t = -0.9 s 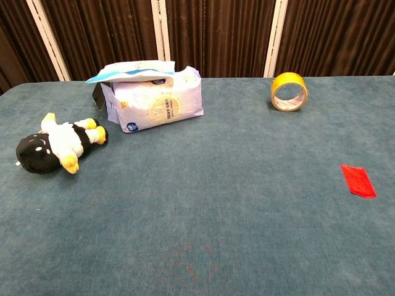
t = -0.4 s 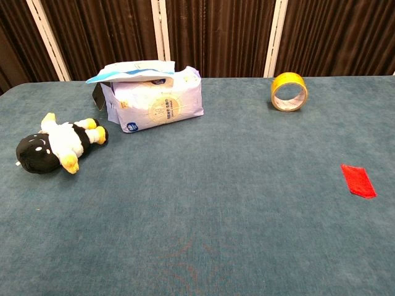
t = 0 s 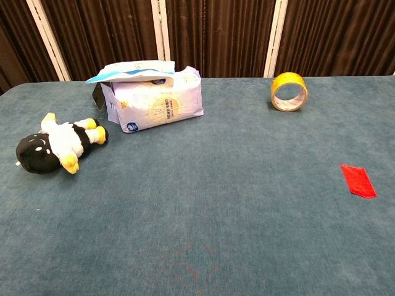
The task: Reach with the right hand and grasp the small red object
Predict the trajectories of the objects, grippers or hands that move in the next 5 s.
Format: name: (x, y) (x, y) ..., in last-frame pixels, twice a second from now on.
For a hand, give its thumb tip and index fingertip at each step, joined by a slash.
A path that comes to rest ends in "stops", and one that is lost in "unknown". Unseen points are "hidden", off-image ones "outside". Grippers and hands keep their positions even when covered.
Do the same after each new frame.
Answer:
small red tape piece: (358, 181) (358, 181) (358, 181) (358, 181) (358, 181) (358, 180) (359, 180) (358, 180) (356, 178) (360, 172) (369, 129)
right robot hand: outside outside (375, 199)/(382, 181) (360, 201)/(370, 185) (353, 198)/(364, 183) (356, 193)/(368, 186) (357, 191)/(370, 191) (354, 190)/(366, 193) (349, 185)/(364, 193) (359, 165)/(375, 174) (369, 112)/(387, 122)

